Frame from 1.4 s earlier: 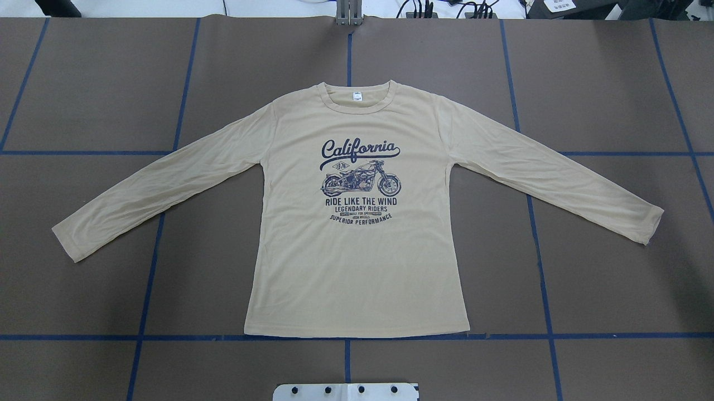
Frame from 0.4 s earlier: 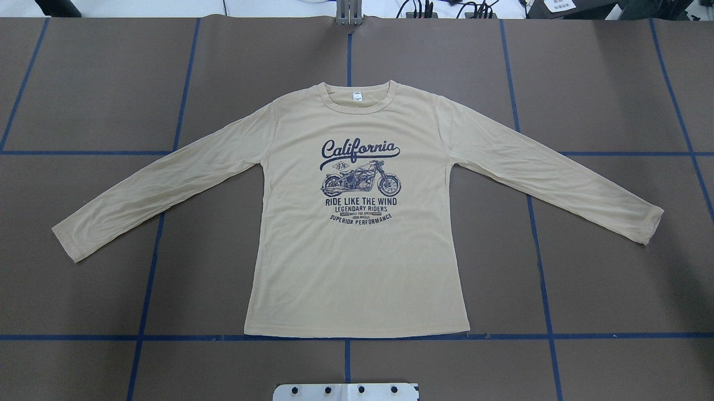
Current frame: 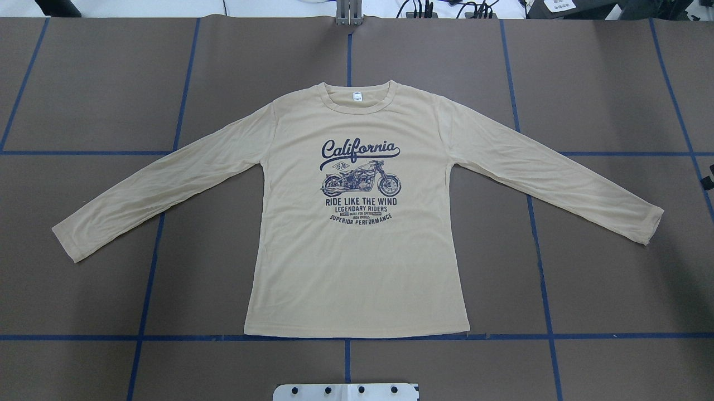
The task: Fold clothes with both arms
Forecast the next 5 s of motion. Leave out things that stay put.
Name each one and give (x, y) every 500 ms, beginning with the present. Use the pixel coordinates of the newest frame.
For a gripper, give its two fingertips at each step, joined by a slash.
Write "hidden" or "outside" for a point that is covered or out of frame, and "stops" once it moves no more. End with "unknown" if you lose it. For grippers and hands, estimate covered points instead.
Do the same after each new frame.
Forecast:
beige long-sleeve shirt: (356, 204) (356, 204) (356, 204) (356, 204) (356, 204) (356, 204) (356, 204) (355, 203) (343, 203) (329, 205) (324, 206)
robot's right gripper: (706, 186)/outside (671, 195)/(708, 196) (659, 205)/(696, 208) (655, 205)/(692, 208) (651, 207)/(685, 209) (647, 209)/(679, 211) (648, 209)/(665, 211) (632, 189)/(633, 189) (507, 137)/(508, 137) (365, 128)/(365, 128) (282, 137)/(283, 138)

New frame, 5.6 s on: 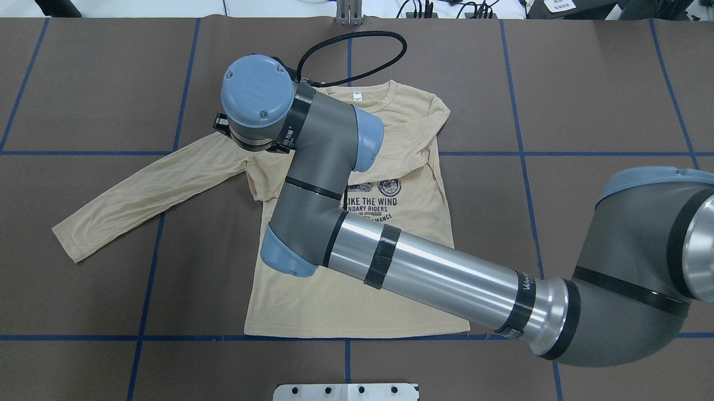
beige long-sleeve shirt: (324, 208) (324, 208) (324, 208) (324, 208) (324, 208) (324, 208) (324, 208) (325, 208) (333, 209) (347, 210) (353, 213)
robot's left gripper: outside outside outside/(3, 194) (13, 217)/(45, 225) (38, 225)/(63, 231) (46, 225)/(67, 230) (51, 229)/(65, 232) (64, 229)/(64, 229) (165, 177)/(165, 177) (306, 138)/(306, 138) (391, 124)/(392, 124)
robot's right gripper: (251, 143)/(255, 144) (228, 123)/(259, 135) (296, 114)/(335, 134) (391, 123)/(428, 145) (419, 128)/(455, 151) (422, 129)/(457, 152) (422, 130)/(458, 152) (427, 130)/(462, 152) (482, 125)/(517, 147) (542, 122)/(579, 141) (581, 127)/(620, 144)

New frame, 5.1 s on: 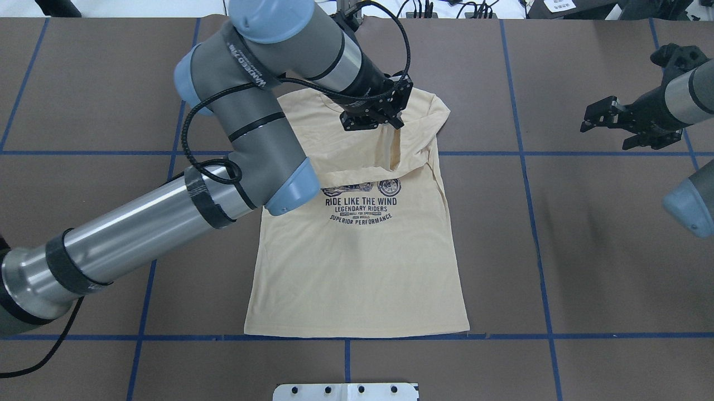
robot's left gripper: (400, 124)/(400, 124) (429, 136)/(430, 136) (439, 142)/(442, 140) (435, 146)/(462, 129) (378, 165)/(420, 140) (307, 169)/(348, 153) (295, 168)/(336, 152) (295, 168)/(335, 152) (294, 168)/(335, 152) (285, 179)/(325, 162) (245, 265)/(284, 251)
robot's right gripper: (583, 128)/(622, 144) (587, 130)/(627, 146) (588, 131)/(627, 146) (576, 131)/(614, 146) (503, 171)/(538, 194) (453, 249)/(488, 277) (445, 308)/(479, 336) (452, 316)/(482, 341) (458, 321)/(474, 334) (464, 326)/(464, 327) (465, 325)/(465, 325)

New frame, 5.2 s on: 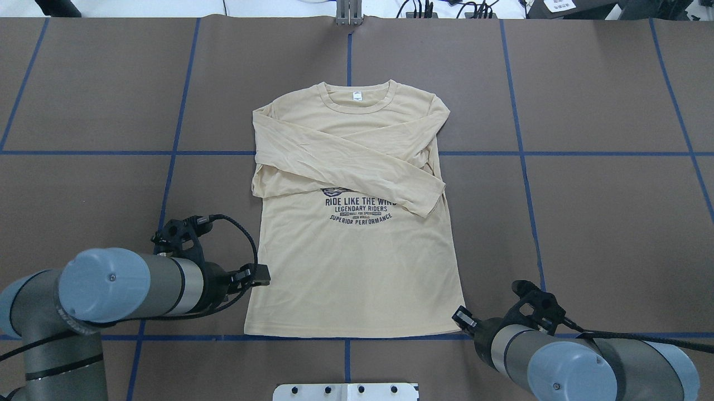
beige long-sleeve shirt: (354, 214) (354, 214) (354, 214) (354, 214) (354, 214) (355, 225) (356, 232) (354, 212) (353, 189) (353, 170) (351, 164)
robot's left gripper: (231, 293)/(268, 279) (230, 333)/(264, 319) (231, 337)/(260, 325) (243, 333)/(254, 329) (251, 330)/(251, 330) (251, 341)/(251, 341) (241, 351)/(241, 351) (242, 284)/(242, 284) (244, 193)/(244, 193) (235, 141)/(235, 141) (246, 122)/(246, 122)
robot's right gripper: (465, 325)/(465, 325) (466, 324)/(466, 325) (468, 324)/(468, 324) (468, 324)/(468, 325) (468, 324)/(468, 324) (479, 335)/(479, 335) (481, 340)/(481, 340) (475, 278)/(475, 278) (467, 176)/(467, 176) (468, 121)/(468, 121) (450, 107)/(451, 107)

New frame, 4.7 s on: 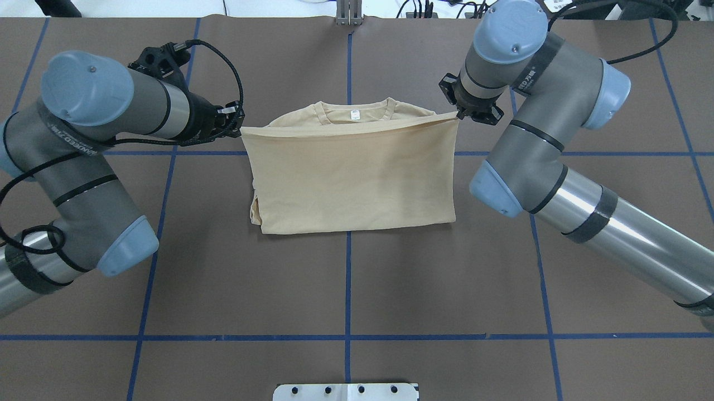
robot's left gripper: (238, 133)/(238, 132) (247, 119)/(247, 119) (249, 114)/(249, 114) (242, 116)/(253, 111) (235, 105)/(252, 96) (229, 101)/(245, 92) (226, 101)/(243, 92) (225, 99)/(242, 90) (221, 101)/(238, 92) stops
robot's right gripper: (461, 114)/(462, 115) (448, 107)/(449, 107) (444, 106)/(444, 106) (434, 100)/(446, 107) (416, 83)/(449, 102) (439, 125)/(469, 153) (458, 170)/(480, 203) (449, 185)/(470, 216) (438, 194)/(456, 221) (441, 203)/(445, 208) (445, 204)/(445, 204)

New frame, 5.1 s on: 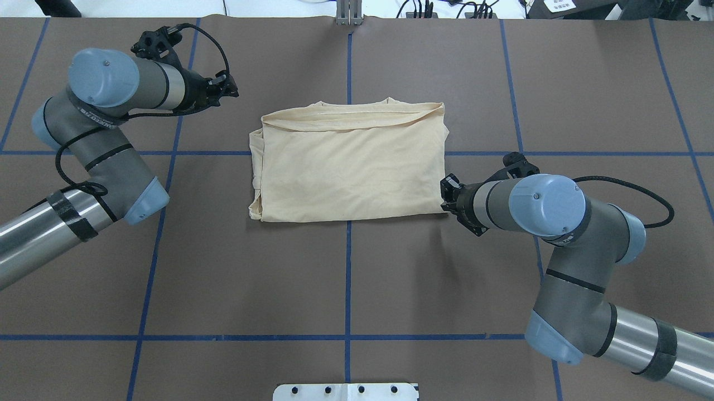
beige long-sleeve shirt: (350, 162) (350, 162) (350, 162) (350, 162) (350, 162) (357, 174) (378, 220) (396, 258) stops
robot's left gripper: (220, 102)/(237, 93) (217, 105)/(235, 96) (218, 106)/(235, 97) (217, 105)/(234, 97) (216, 106)/(234, 97) (217, 106)/(234, 97) (226, 110)/(243, 102) (234, 120)/(251, 110) (244, 157)/(263, 145) (270, 226)/(291, 213) (269, 251)/(291, 239)
robot's right gripper: (445, 205)/(445, 205) (446, 206)/(449, 210) (441, 197)/(458, 219) (441, 196)/(455, 214) (447, 204)/(447, 204) (446, 211)/(447, 211) (441, 312)/(442, 313) (437, 388)/(454, 400) (426, 352)/(465, 384) (416, 260)/(450, 297) (412, 233)/(443, 269)

